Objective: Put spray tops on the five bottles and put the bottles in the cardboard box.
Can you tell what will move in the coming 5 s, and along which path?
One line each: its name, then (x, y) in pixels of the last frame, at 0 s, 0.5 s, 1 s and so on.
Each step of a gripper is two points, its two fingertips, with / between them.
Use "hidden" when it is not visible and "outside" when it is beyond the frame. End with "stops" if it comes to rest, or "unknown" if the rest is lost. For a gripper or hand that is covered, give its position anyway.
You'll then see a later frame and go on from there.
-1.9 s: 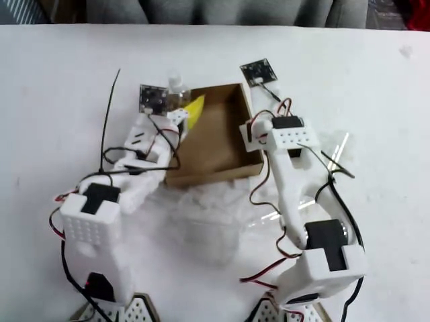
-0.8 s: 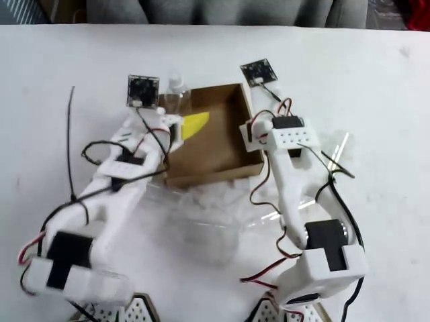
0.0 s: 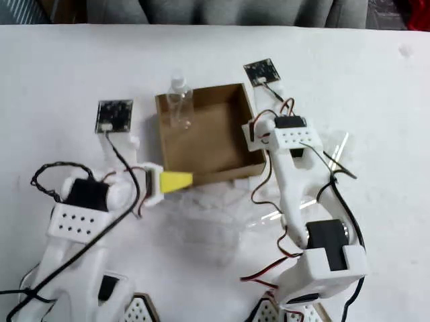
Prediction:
clear plastic bottle: (160, 196) (160, 196) (160, 196) (160, 196) (160, 196) (157, 195) (157, 195) (157, 195) (146, 190) (143, 189) (147, 198)
clear plastic bottle: (205, 234) (205, 234) (205, 234) (205, 234) (205, 234) (204, 241) (202, 248) (200, 254) (200, 260) (199, 272) (200, 277)
white spray top: (196, 212) (196, 212) (196, 212) (196, 212) (196, 212) hidden hidden (193, 215) hidden (187, 233) (187, 233)
left gripper: (193, 178)/(124, 173) (185, 215)/(124, 204) (185, 219)/(124, 210) (166, 211)/(107, 212) (110, 207)/(80, 219) (100, 218)/(81, 227) (105, 211)/(86, 223) (111, 205)/(91, 219) (114, 202)/(92, 219) (125, 191)/(92, 212) (144, 183)/(103, 205)
right gripper: (265, 142)/(276, 140) (267, 144)/(277, 141) (272, 156)/(283, 153) (252, 198)/(262, 192) (220, 221)/(230, 213) (185, 237)/(195, 227) (189, 224)/(199, 214) (193, 210)/(203, 201) (162, 232)/(172, 221) (170, 237)/(179, 226) (186, 228)/(194, 218)

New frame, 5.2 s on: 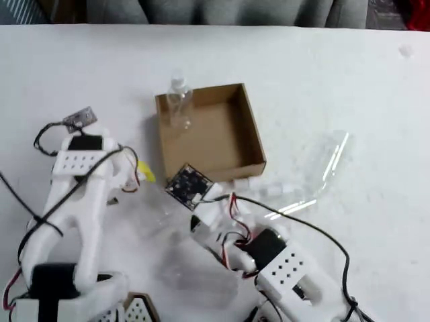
clear plastic bottle: (150, 203) (153, 203) (149, 203) (132, 202) (118, 199) (123, 198) (120, 197) (123, 196) (119, 195) stops
left gripper: (154, 181)/(111, 203) (157, 182)/(120, 203) (158, 193)/(126, 210) (144, 193)/(117, 198) (138, 188)/(106, 188) (148, 184)/(107, 189) (146, 184)/(107, 193) (142, 185)/(112, 188) (140, 186)/(111, 186) stops
right gripper: (191, 221)/(200, 213) (192, 221)/(201, 212) (194, 220)/(203, 211) (200, 214)/(208, 206) (205, 210)/(213, 203) (206, 209)/(213, 203) (206, 209)/(213, 203) (206, 220)/(214, 208) (205, 238)/(214, 218) (196, 250)/(193, 221) (184, 244)/(183, 224)

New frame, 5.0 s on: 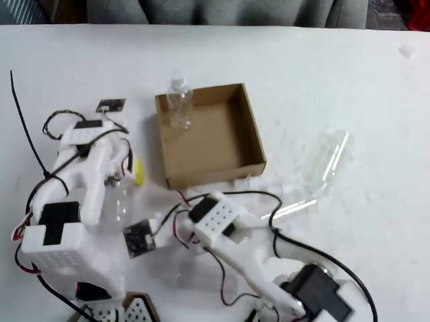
clear plastic bottle: (118, 199) (118, 199) (117, 193) (109, 163) (110, 144) (127, 148) (150, 157) (159, 161) stops
clear plastic bottle: (281, 209) hidden (277, 231) (277, 233) (277, 235) hidden hidden hidden hidden hidden hidden
white spray top: hidden hidden hidden (285, 125) (270, 127) (241, 109) (210, 75) (172, 65) (162, 72) (154, 89) (155, 115)
white spray top: (203, 198) hidden (222, 190) (222, 190) (222, 190) (222, 190) (222, 190) hidden hidden hidden hidden
left gripper: (139, 186)/(109, 185) (139, 186)/(109, 185) (137, 182)/(107, 181) (127, 150)/(96, 150) (132, 136)/(94, 136) (154, 142)/(111, 140) (181, 145)/(135, 140) (189, 152)/(146, 144) stops
right gripper: (184, 244)/(183, 224) (190, 210)/(194, 197) (222, 178)/(231, 168) (259, 147)/(277, 140) (258, 139)/(280, 130) (227, 114)/(251, 104) (191, 65)/(219, 57) (148, 57)/(184, 45) (140, 68)/(176, 62) (135, 83)/(165, 77) (140, 113)/(163, 106)

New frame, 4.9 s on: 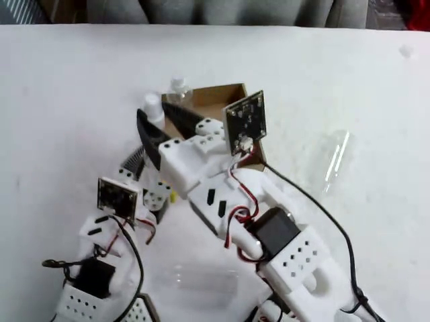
clear plastic bottle: (159, 162) (159, 163) (160, 165) (161, 166) (161, 166) (159, 164) (153, 157) (156, 148) (157, 148) (158, 150) (160, 146)
white spray top: (155, 112) (158, 125) (167, 133) (166, 133) (163, 133) (156, 133) (143, 129) (147, 113) (149, 113) (150, 117) (149, 113)
left gripper: (189, 152)/(146, 145) (189, 153)/(146, 146) (191, 154)/(147, 149) (191, 155)/(147, 149) (191, 155)/(147, 149) (189, 153)/(145, 148) (180, 143)/(136, 143) (182, 135)/(139, 134) (183, 137)/(140, 136) (183, 140)/(140, 138) (186, 133)/(141, 132)
right gripper: (139, 109)/(163, 103) (145, 125)/(167, 119) (150, 134)/(194, 113) (200, 102)/(216, 97) (201, 109)/(211, 107) (196, 131)/(207, 129) (209, 174)/(219, 168) (181, 199)/(193, 191) (155, 194)/(165, 186) (158, 188)/(168, 180) (170, 184)/(179, 178)

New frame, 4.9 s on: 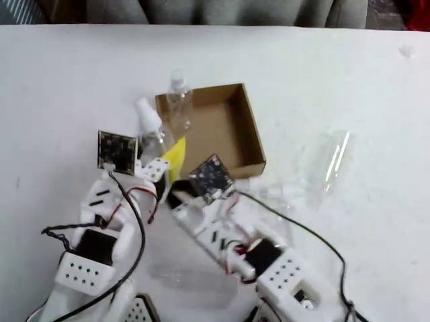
clear plastic bottle: (159, 149) (163, 132) (171, 121) (178, 119) (180, 119) (181, 122) (180, 123) (177, 130) stops
white spray top: (148, 116) (152, 99) (160, 90) (169, 90) (172, 89) (174, 91) (173, 93) (173, 105) stops
left gripper: (185, 137)/(140, 135) (189, 119)/(145, 118) (195, 108)/(154, 108) (200, 106)/(162, 108) (201, 105)/(164, 108) (201, 109)/(165, 111) (200, 110)/(165, 113) (211, 113)/(164, 111) (213, 115)/(164, 109) (213, 118)/(164, 108) (210, 120)/(162, 111)
right gripper: (163, 187)/(172, 180) (200, 170)/(209, 166) (222, 160)/(230, 157) stops

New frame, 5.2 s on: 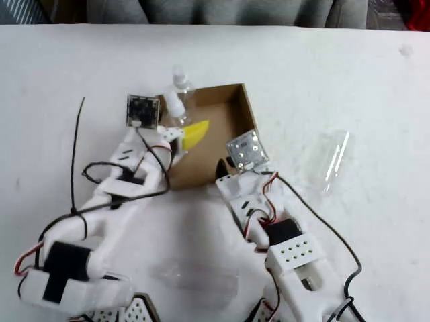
clear plastic bottle: (201, 278) (201, 278) (201, 278) (201, 278) (201, 278) hidden (180, 254) (168, 243) (147, 226) (135, 222) (133, 221)
left gripper: (209, 121)/(161, 113) (204, 138)/(154, 127) (188, 151)/(132, 145) (150, 165)/(91, 167) (112, 172)/(63, 181) (84, 185)/(56, 192) (69, 192)/(51, 199) (67, 193)/(48, 200) (66, 193)/(47, 200) (70, 191)/(51, 199) (101, 198)/(77, 203)
right gripper: (221, 159)/(229, 156) (224, 158)/(232, 155) (225, 161)/(234, 158) (228, 197)/(237, 187) (224, 254)/(230, 233) (208, 284)/(211, 256) (191, 277)/(195, 251) (168, 255)/(179, 233) (140, 238)/(161, 220) (168, 228)/(188, 209) (233, 218)/(253, 204)

